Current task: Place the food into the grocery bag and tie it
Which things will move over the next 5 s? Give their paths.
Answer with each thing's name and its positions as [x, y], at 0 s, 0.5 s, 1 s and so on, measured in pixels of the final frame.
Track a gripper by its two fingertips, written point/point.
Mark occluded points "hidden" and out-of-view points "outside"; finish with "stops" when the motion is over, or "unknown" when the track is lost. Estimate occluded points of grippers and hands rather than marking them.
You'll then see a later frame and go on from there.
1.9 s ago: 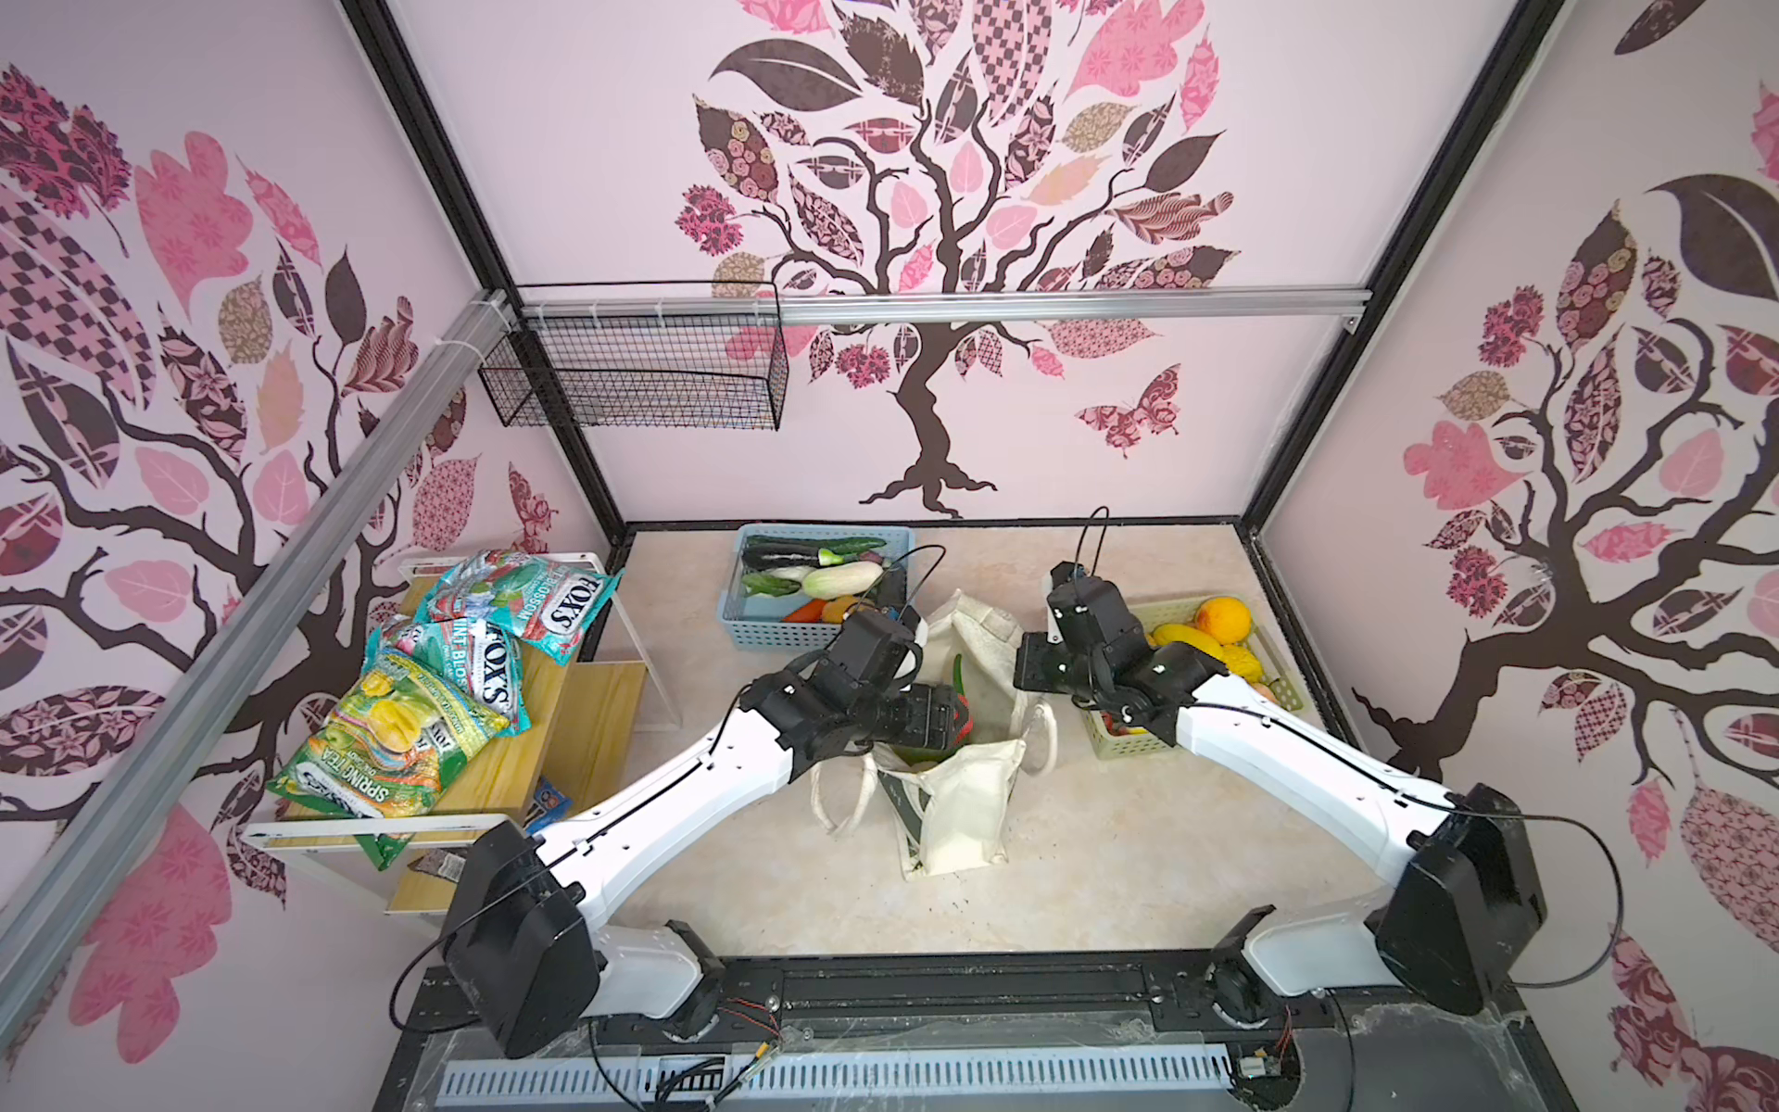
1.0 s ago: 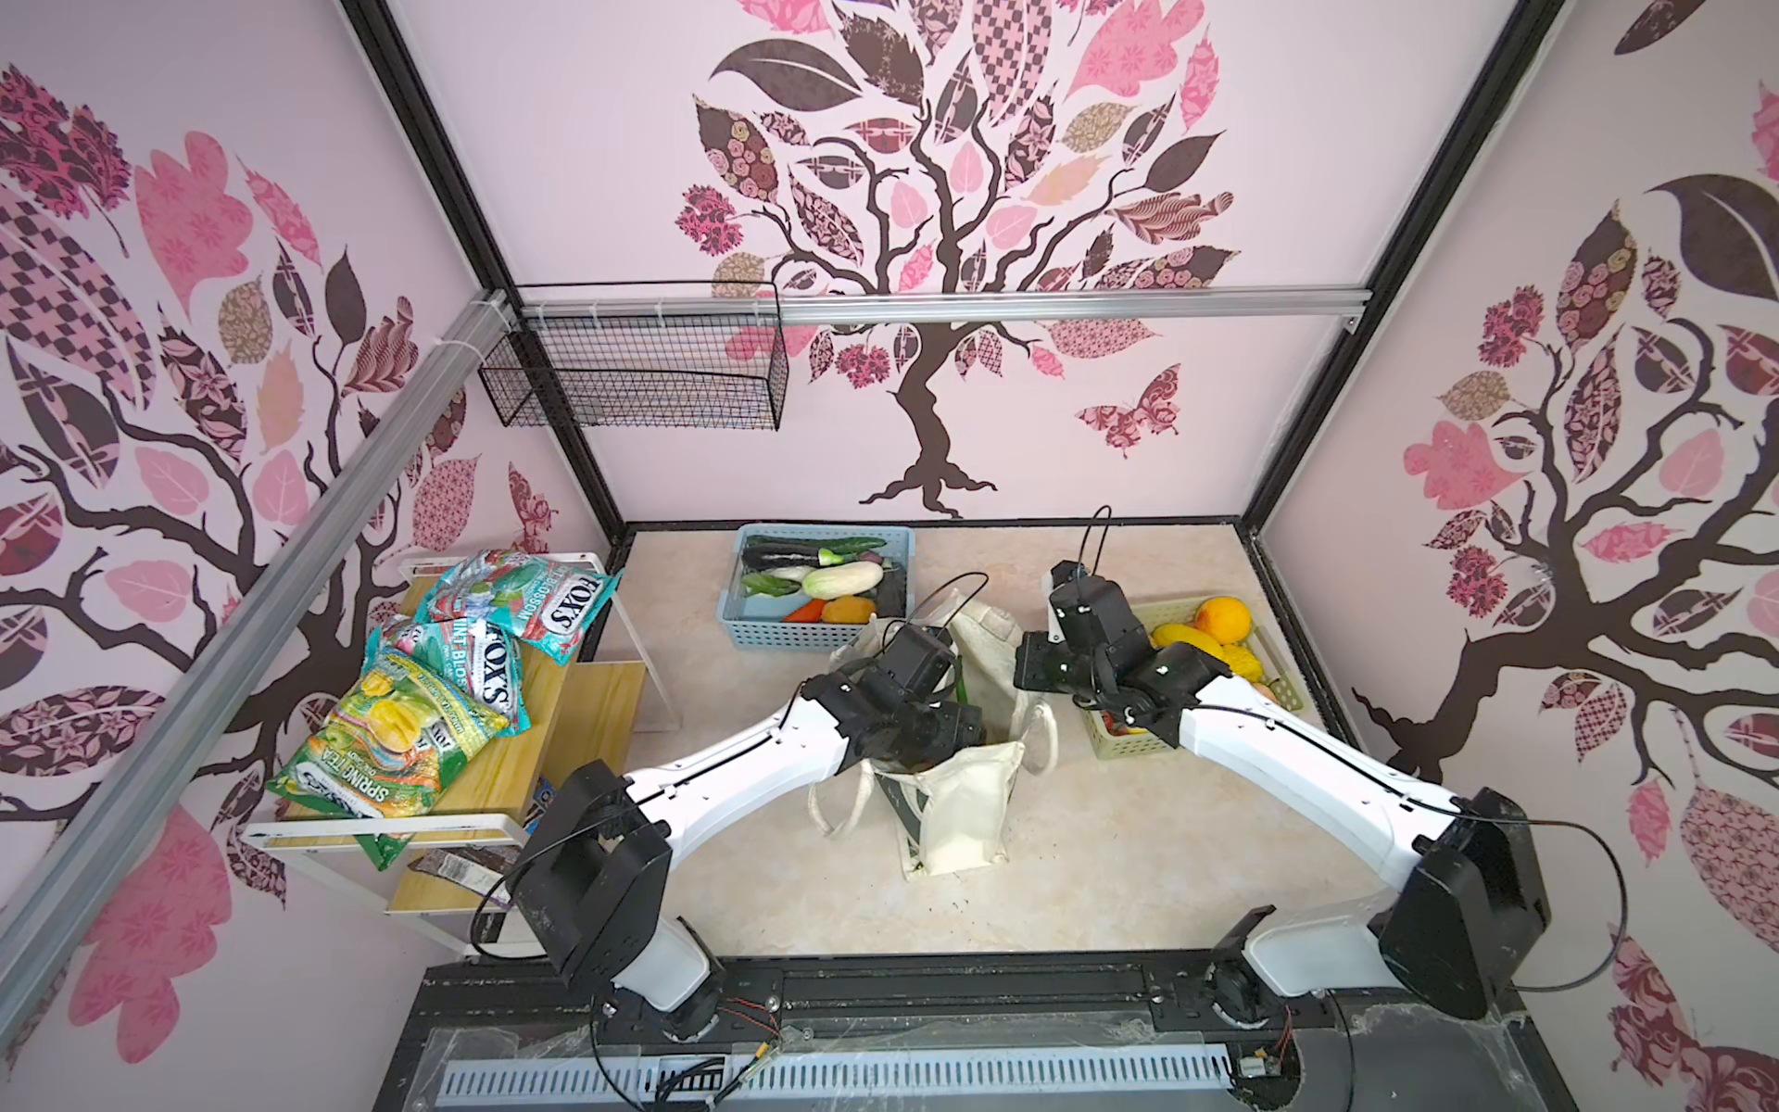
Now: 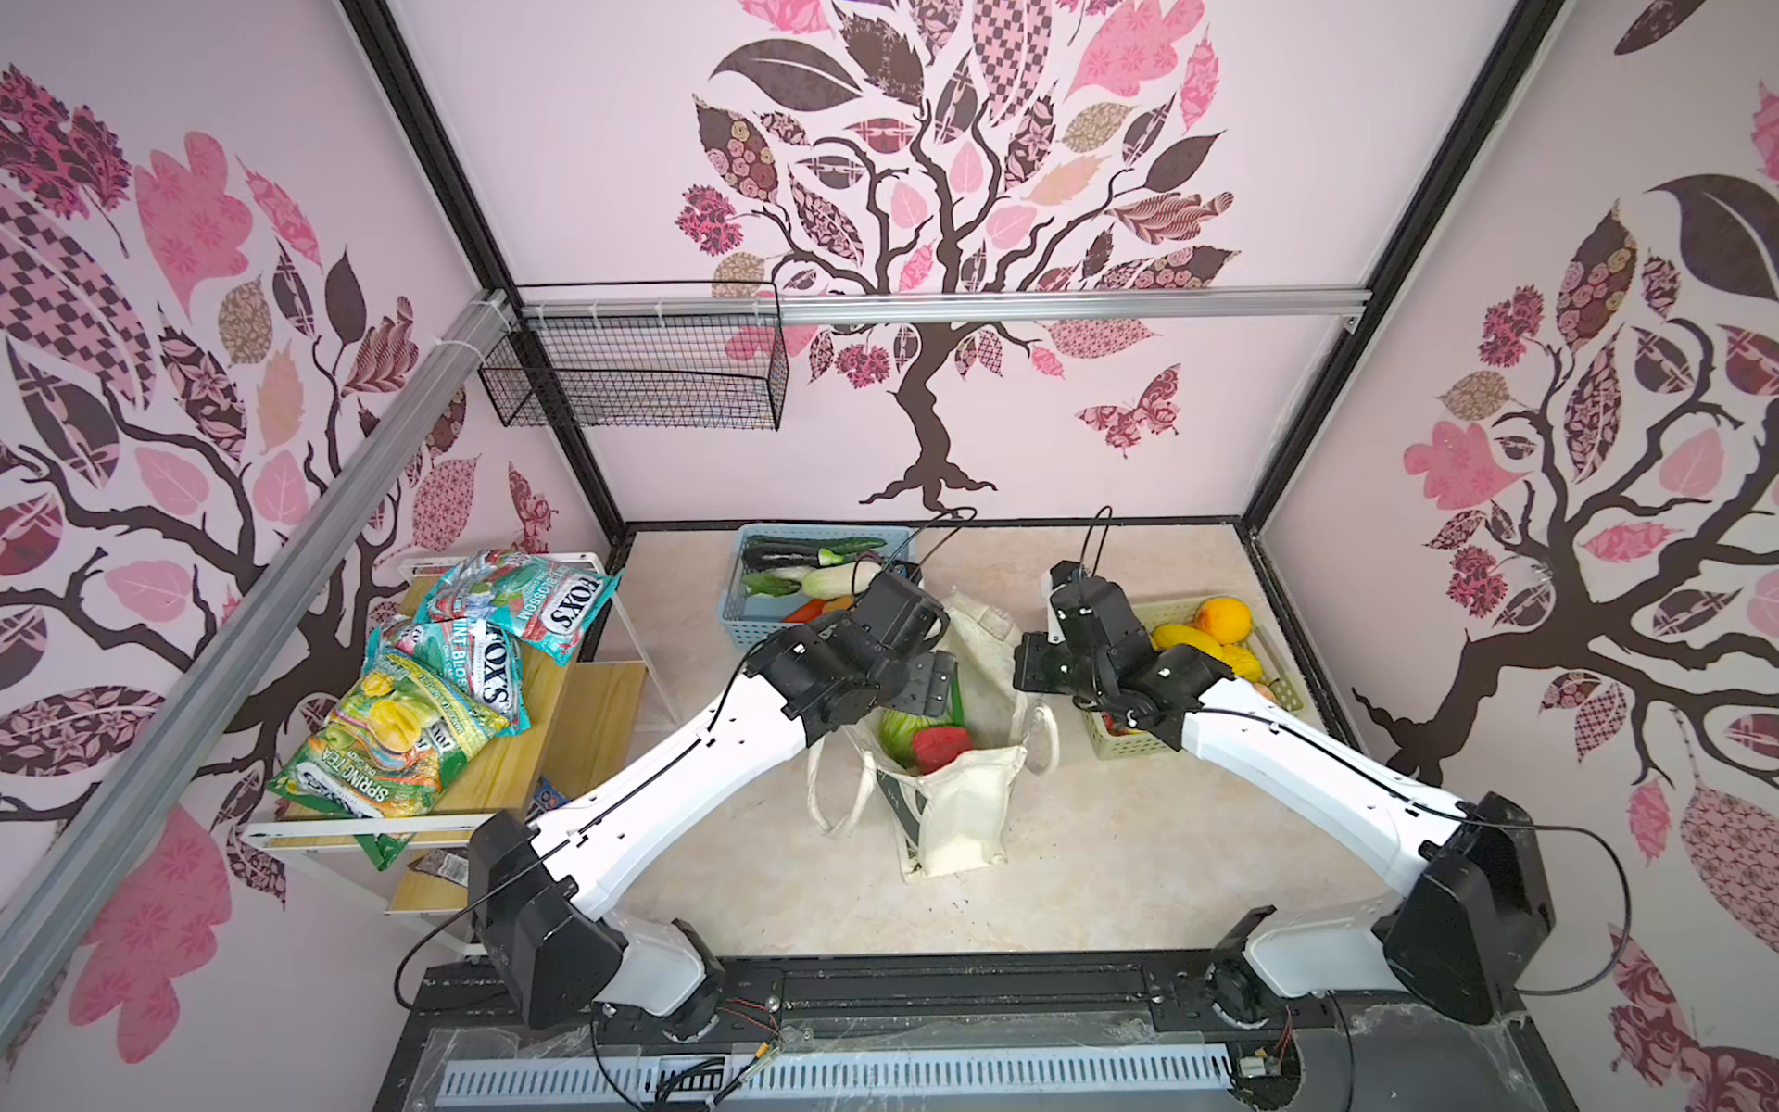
robot's left gripper: [871, 656]/[940, 674] [791, 645]/[851, 654] [831, 670]/[853, 673] [837, 661]/[843, 661] [823, 651]/[829, 651] [832, 648]/[838, 648] [834, 648]/[841, 647] [837, 647]/[843, 647] stops
robot's right gripper: [1017, 652]/[1019, 652] [1016, 653]/[1018, 653] [1015, 654]/[1017, 654] [1004, 655]/[1008, 656] [991, 655]/[1014, 656] [1070, 599]/[1108, 607] [1097, 639]/[1133, 647] [1120, 658]/[1166, 668] [1141, 661]/[1186, 675] [1130, 652]/[1168, 664] [1134, 662]/[1161, 671]

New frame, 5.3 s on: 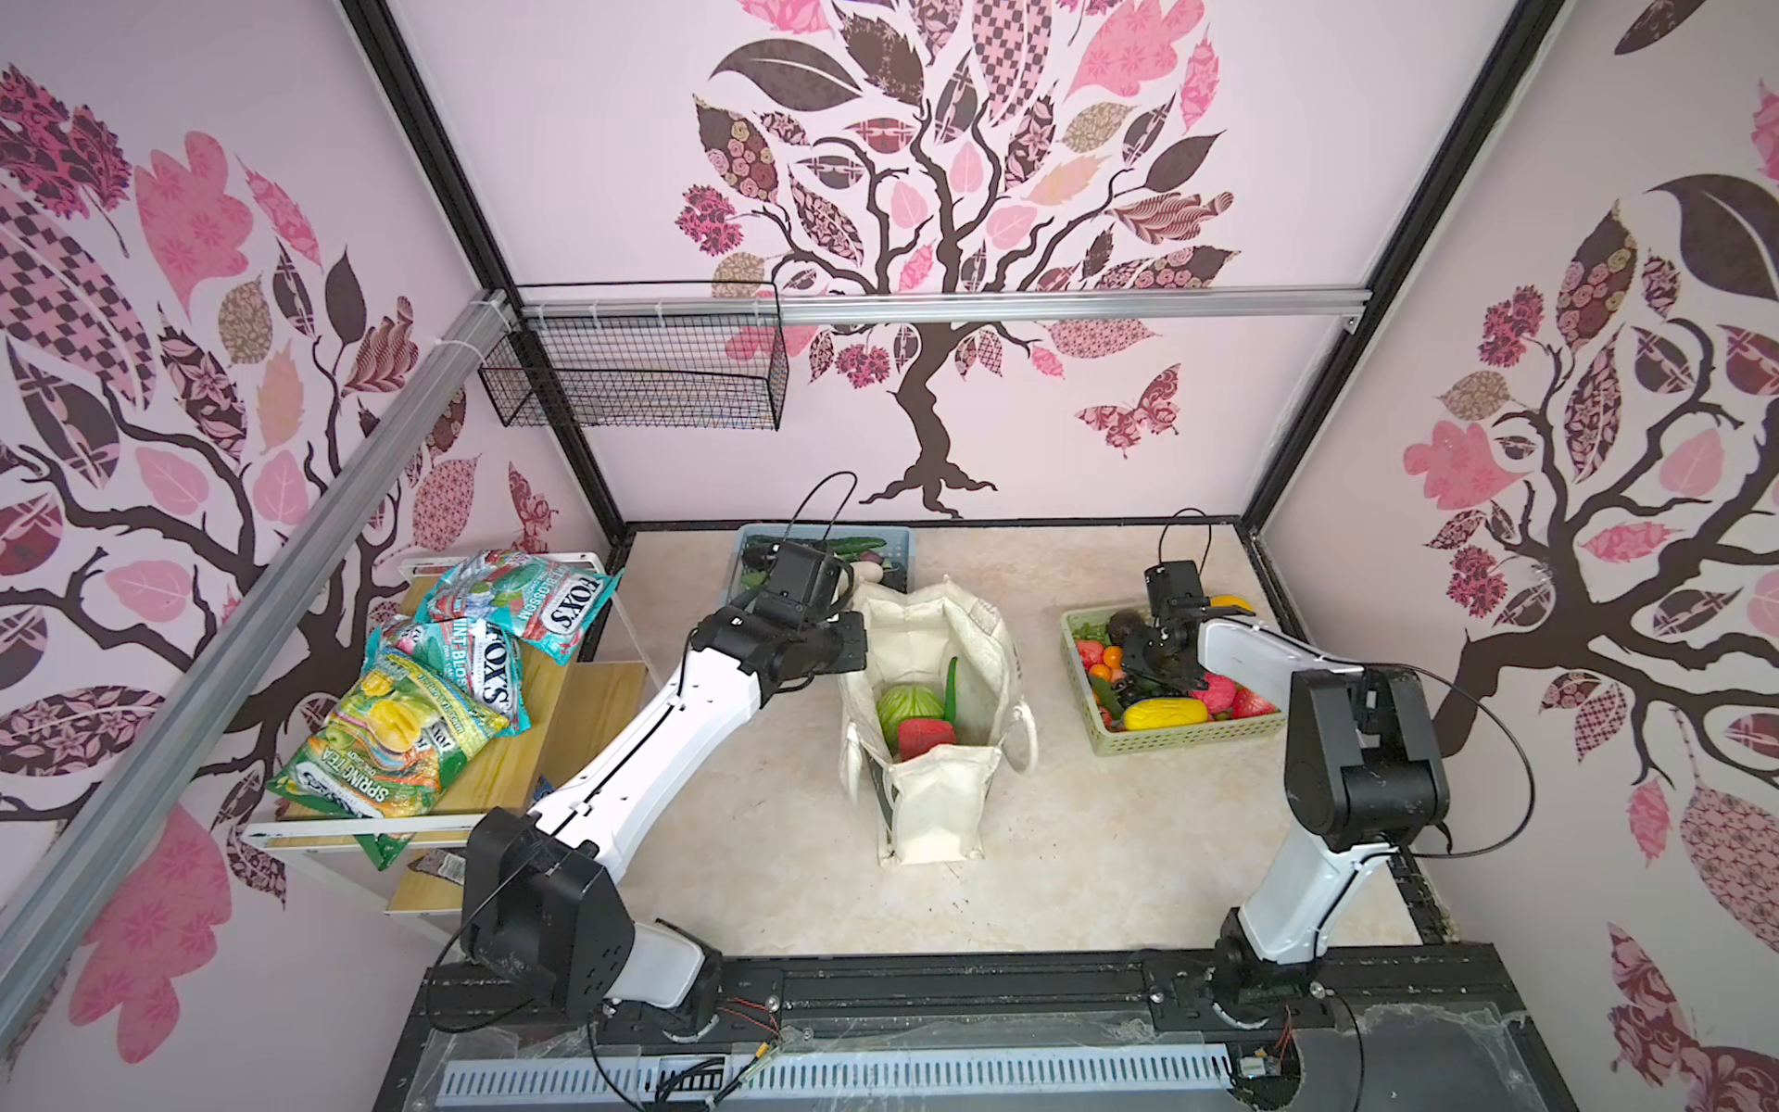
yellow and green papaya: hidden [1159, 625] [1154, 599] [1087, 583] [1016, 583] [957, 621] [939, 654] [934, 679] stops
robot's right gripper: [1135, 660]/[1161, 669] [1150, 629]/[1176, 639] [1145, 604]/[1169, 615] [1065, 584]/[1086, 591] [1007, 593]/[1024, 597] [950, 638]/[968, 636] [931, 680]/[951, 675] [929, 698]/[953, 692] [924, 709]/[961, 699] [947, 664]/[992, 653] [1045, 611]/[1094, 610]

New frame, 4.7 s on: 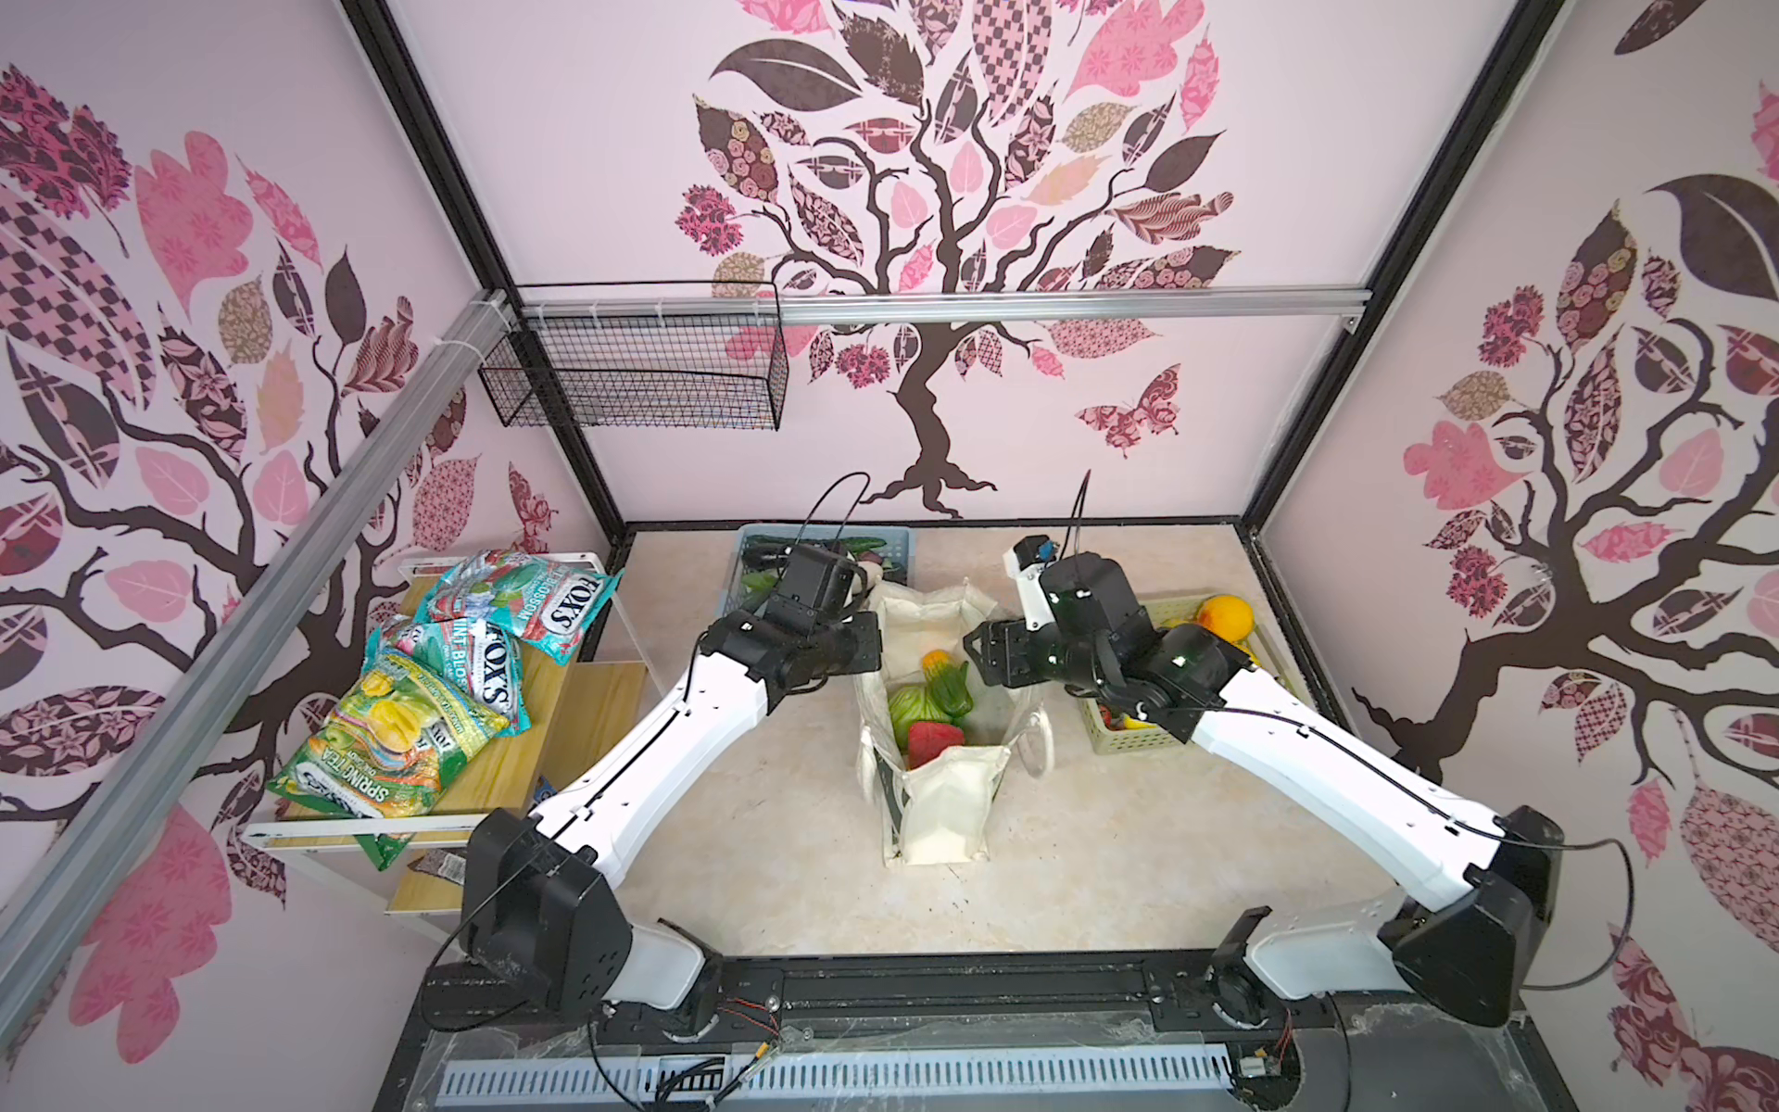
robot's left gripper: [866, 641]/[872, 641] [861, 639]/[867, 639] [860, 640]/[865, 639] [859, 640]/[865, 639] [858, 640]/[865, 639] [829, 635]/[863, 632] [789, 652]/[830, 651] [675, 691]/[732, 679] [578, 763]/[632, 736] [562, 799]/[610, 766] [562, 805]/[599, 767]
robot's right gripper: [967, 640]/[1014, 632] [1050, 622]/[1098, 621] [1039, 642]/[1083, 640] [1012, 651]/[1046, 651] [1016, 660]/[1021, 660] [1024, 660]/[1026, 660] [1024, 661]/[1026, 661] [1020, 662]/[1023, 662] [1018, 672]/[1020, 672] [1019, 684]/[1021, 684] [1007, 691]/[1009, 691]

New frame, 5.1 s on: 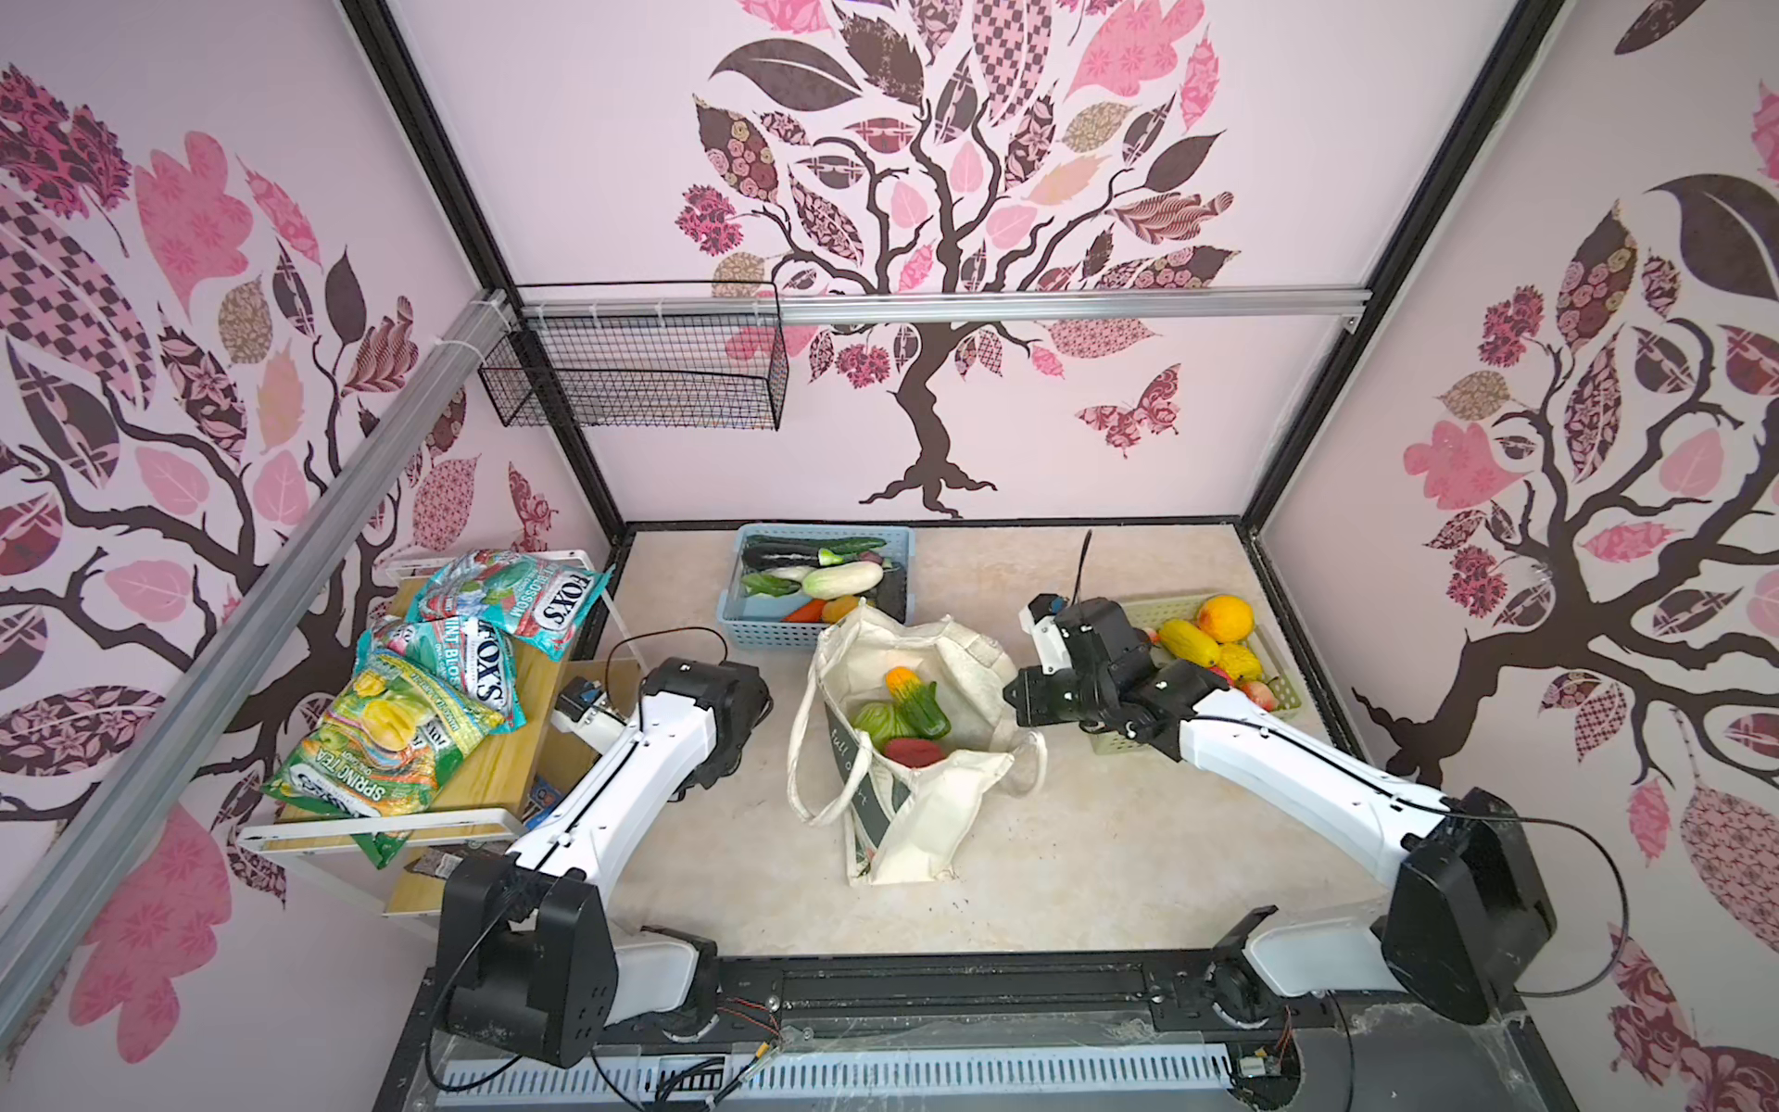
blue candy packet: [537, 806] hidden hidden hidden hidden [554, 772] [572, 753] [606, 739] [654, 731] hidden hidden
robot's left gripper: [562, 807]/[596, 767] [546, 800]/[573, 759] [539, 791]/[561, 751] [533, 794]/[547, 760] [539, 777]/[543, 769] [560, 759]/[560, 757] [597, 752]/[598, 750] [630, 755]/[632, 753] [673, 744]/[676, 743] [706, 717]/[708, 716] [746, 679]/[749, 678]

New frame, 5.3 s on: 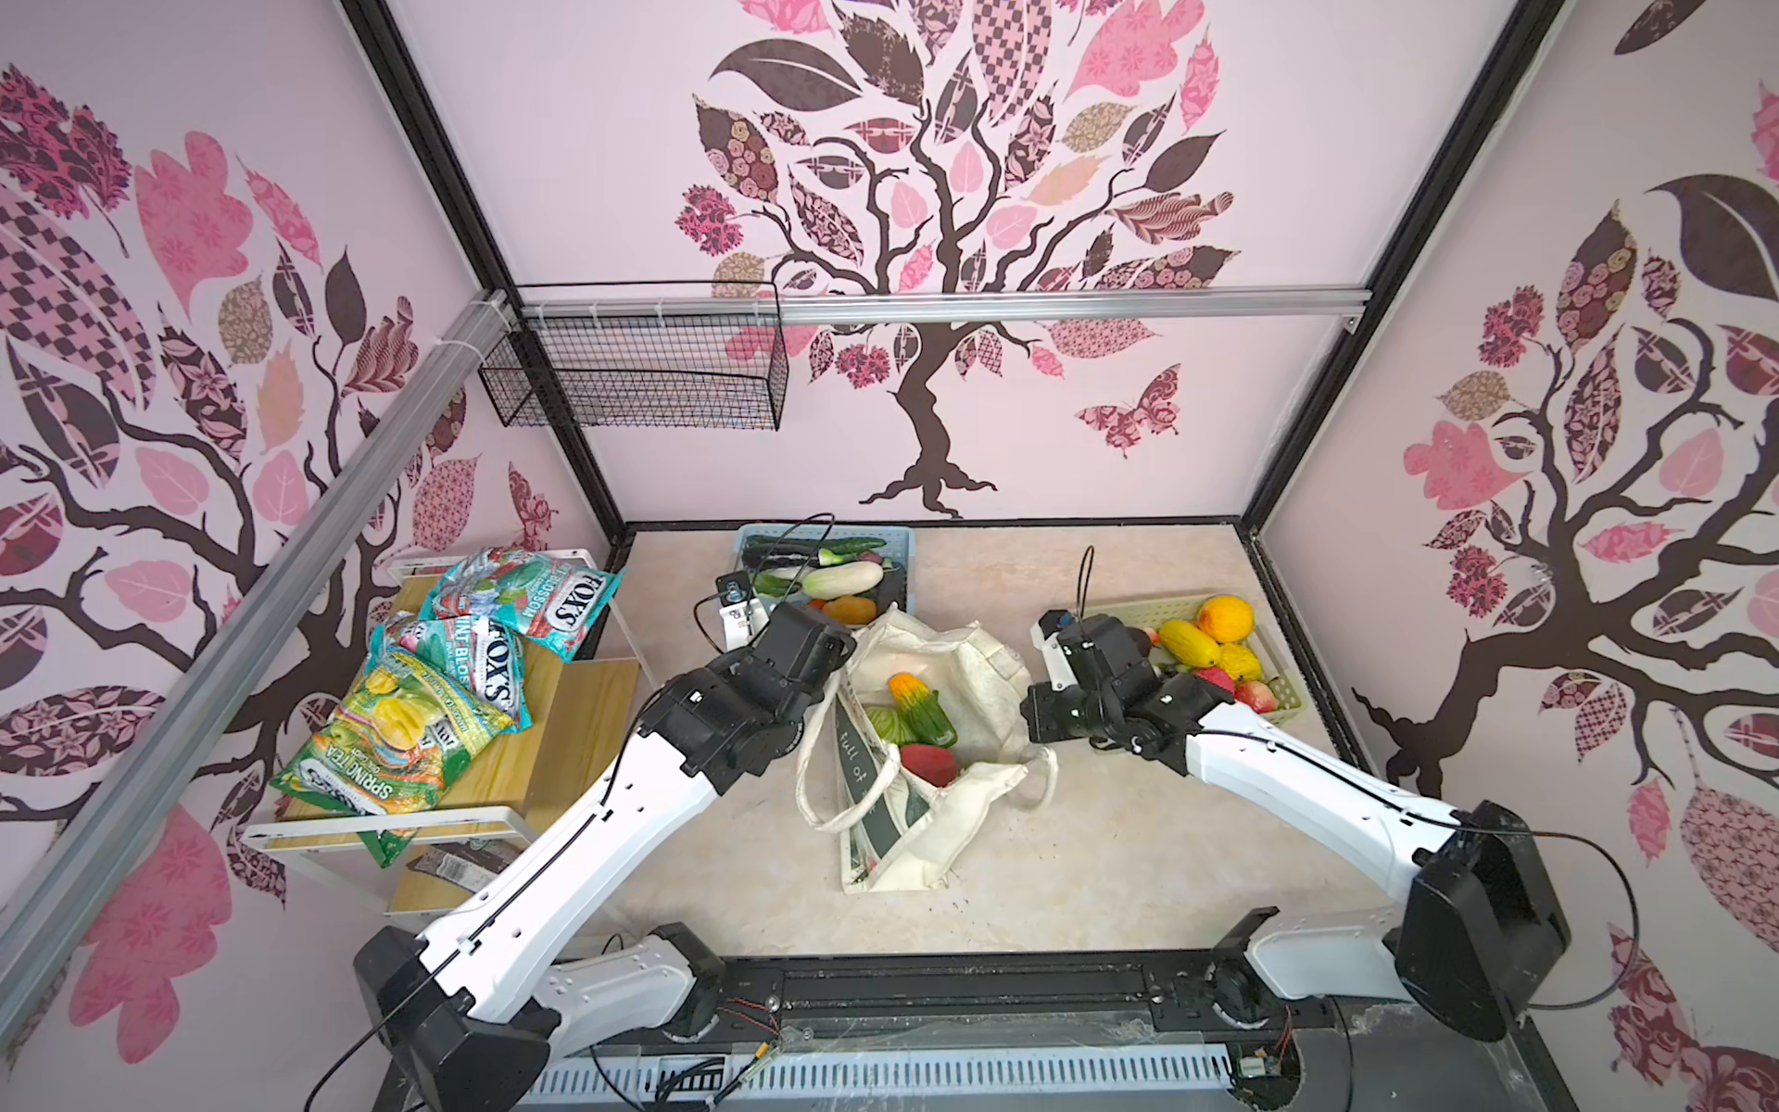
blue candy packet: hidden hidden [843, 587] [874, 592] [912, 608] [930, 637] [937, 664] [946, 692] [957, 723] stops
robot's left gripper: [767, 659]/[769, 658] [788, 636]/[791, 636] [811, 626]/[815, 625] [845, 621]/[847, 621] [889, 630]/[892, 630] [906, 663]/[908, 663] [913, 687]/[915, 687] [917, 708]/[921, 708] [926, 723]/[933, 724] [909, 719]/[943, 723] [901, 658]/[944, 662]
robot's right gripper: [1020, 710]/[1024, 709] [1014, 692]/[1018, 692] [1014, 682]/[1018, 681] stops

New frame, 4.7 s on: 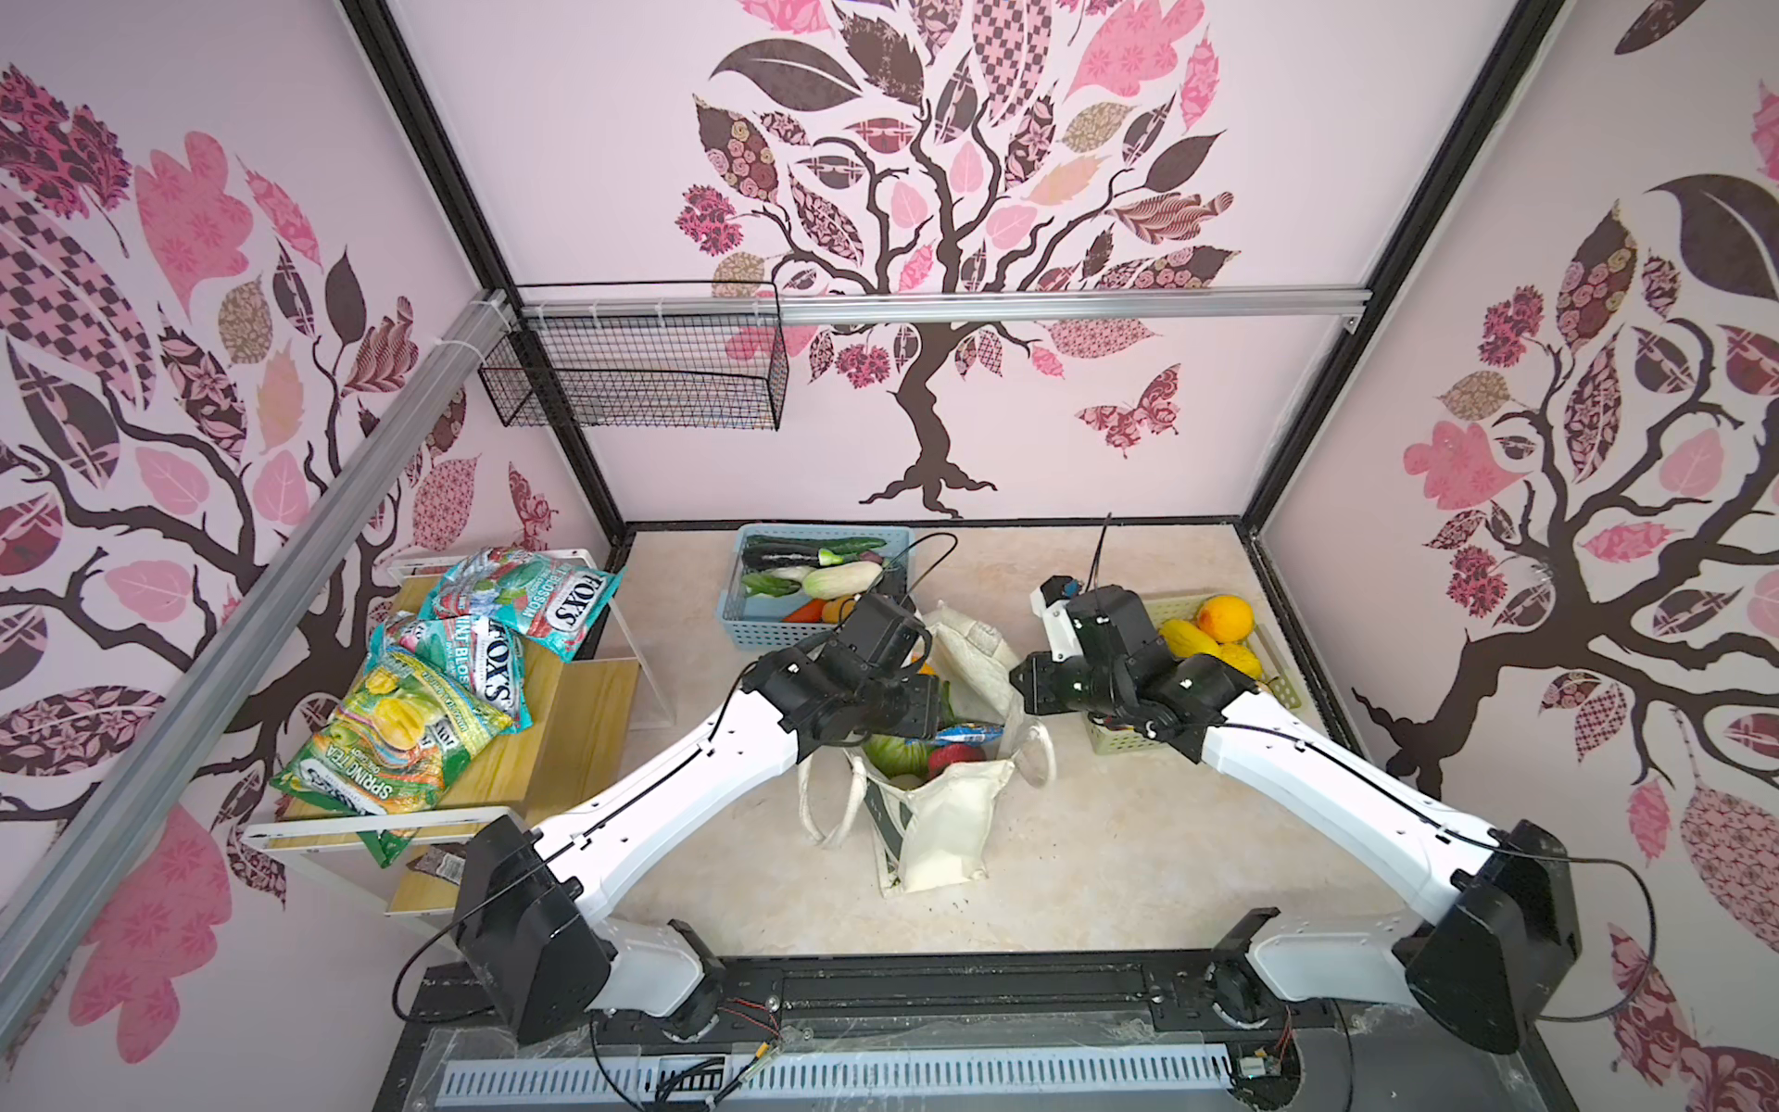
robot's left gripper: [904, 704]/[943, 708] [879, 625]/[924, 624] [785, 619]/[832, 608] [790, 693]/[831, 685] [811, 726]/[847, 721] [804, 725]/[836, 724] [811, 735]/[847, 734] [831, 720]/[855, 720] [859, 683]/[877, 684] [820, 668]/[848, 667] [794, 687]/[836, 685]
robot's right gripper: [1011, 676]/[1016, 675] [1027, 677]/[1033, 677] [1036, 671]/[1042, 671] [1047, 664]/[1053, 666] [1057, 657]/[1063, 658] [1050, 657]/[1059, 659] [1024, 657]/[1053, 660] [1014, 665]/[1039, 666] [1040, 659]/[1069, 661] [1062, 654]/[1096, 656] [1046, 694]/[1075, 700]

